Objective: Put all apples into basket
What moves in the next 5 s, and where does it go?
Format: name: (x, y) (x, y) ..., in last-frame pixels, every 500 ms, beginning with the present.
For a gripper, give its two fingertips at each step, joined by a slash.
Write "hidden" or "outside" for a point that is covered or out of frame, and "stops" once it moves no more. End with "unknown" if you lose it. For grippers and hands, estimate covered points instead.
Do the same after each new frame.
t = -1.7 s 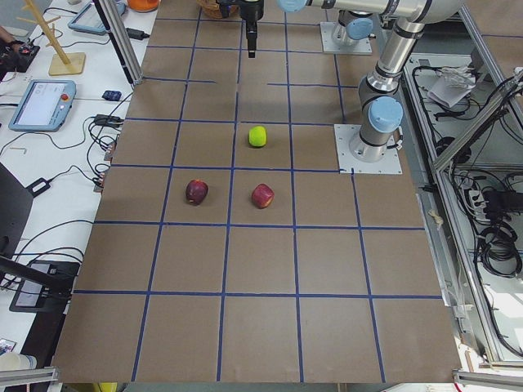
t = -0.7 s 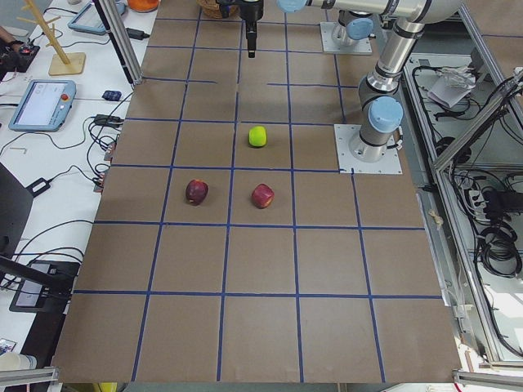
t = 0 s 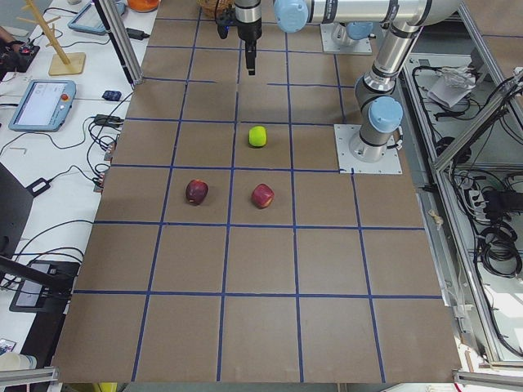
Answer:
green apple: (257, 136) (257, 136) (257, 136) (257, 136) (255, 132) (240, 105) (237, 91) (238, 82) (239, 75) stops
robot's left gripper: (252, 75)/(253, 58) (250, 111)/(251, 95) (257, 133)/(258, 118) (261, 141)/(261, 126) (258, 140)/(258, 127) (245, 114)/(241, 101) (245, 82)/(240, 68) (246, 80)/(242, 66) (242, 75)/(236, 59) (239, 83)/(234, 67) (247, 117)/(248, 99)
robot's right gripper: outside outside outside outside outside outside outside outside outside outside (228, 44)/(229, 33)

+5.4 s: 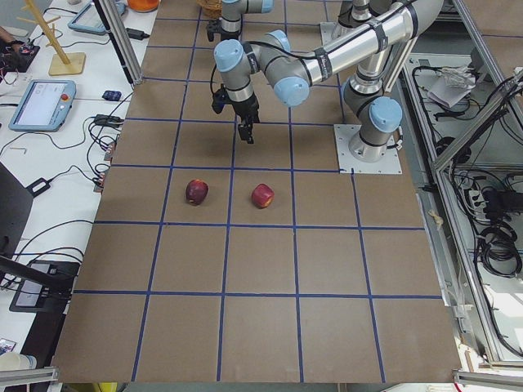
red apple: (262, 196) (262, 196) (262, 196) (263, 196) (263, 196) (259, 188) (256, 180) (252, 169) (245, 128) (238, 88) (238, 82)
robot's left gripper: (252, 143)/(257, 124) (252, 177)/(263, 158) (255, 193)/(268, 177) (257, 201)/(270, 185) (254, 203)/(268, 187) (253, 204)/(266, 188) (256, 205)/(267, 191) (247, 178)/(253, 162) (238, 127)/(239, 112) (235, 93)/(233, 80) (239, 87)/(236, 74)
robot's right gripper: (229, 72)/(228, 61) (236, 84)/(234, 72) (240, 85)/(237, 75) (229, 55)/(228, 46) outside outside outside outside outside (219, 0)/outside (236, 12)/(233, 2)

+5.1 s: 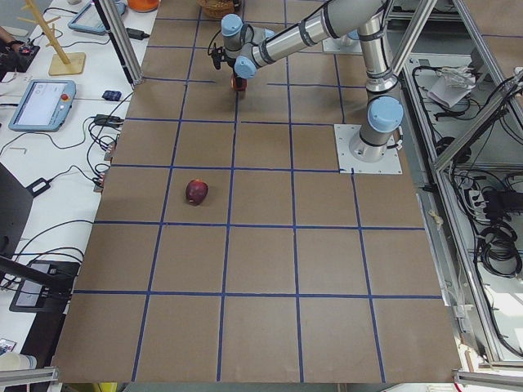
red apple: (239, 82) hidden hidden hidden hidden (234, 71) (228, 56) hidden hidden hidden (210, 2)
dark red apple: (196, 192) (196, 192) (196, 192) (196, 192) (196, 192) (196, 192) (196, 192) (196, 192) (195, 193) (203, 179) (215, 158)
robot's left gripper: (239, 87)/(237, 74) (232, 84)/(229, 68) (218, 99)/(217, 82) (206, 144)/(214, 126) (194, 171)/(213, 157) (196, 191)/(217, 180) (191, 195)/(213, 185) (185, 195)/(207, 187) (184, 195)/(206, 188) (185, 192)/(204, 183) (205, 167)/(219, 153)
robot's right gripper: (237, 13)/(235, 3) (238, 16)/(236, 6) (238, 46)/(236, 35) (242, 74)/(240, 62) (241, 85)/(238, 73) (236, 83)/(234, 74) (224, 35)/(221, 26) outside outside outside outside

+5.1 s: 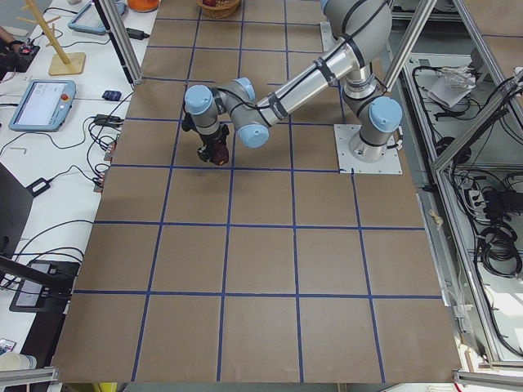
dark red apple: (218, 154) (228, 127) (238, 100) (246, 79) (245, 79) (245, 78) (244, 78) (244, 78) (245, 78) (246, 78) (240, 66)
robot's left gripper: (212, 160)/(224, 145) (225, 120)/(229, 105) (239, 93)/(238, 79) (245, 85)/(243, 72) (242, 81)/(240, 65) (251, 75)/(248, 59) (267, 63)/(265, 49) (256, 63)/(255, 45) (259, 62)/(258, 44) (263, 62)/(262, 44) (264, 62)/(263, 44)
robot's right gripper: outside outside outside (229, 13)/(225, 2) (233, 21)/(229, 11) (235, 32)/(234, 23) (236, 53)/(238, 44) (236, 70)/(239, 61) (240, 85)/(242, 75) (244, 87)/(245, 76) (239, 76)/(238, 66)

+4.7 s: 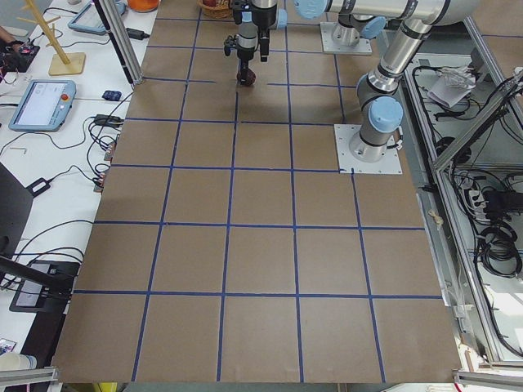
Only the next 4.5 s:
dark red apple: (246, 78) (235, 47) (226, 16) hidden hidden hidden (224, 1) stops
robot's right gripper: (243, 85)/(244, 75) (234, 62)/(232, 52) (222, 10)/(218, 1) outside outside outside outside outside outside outside

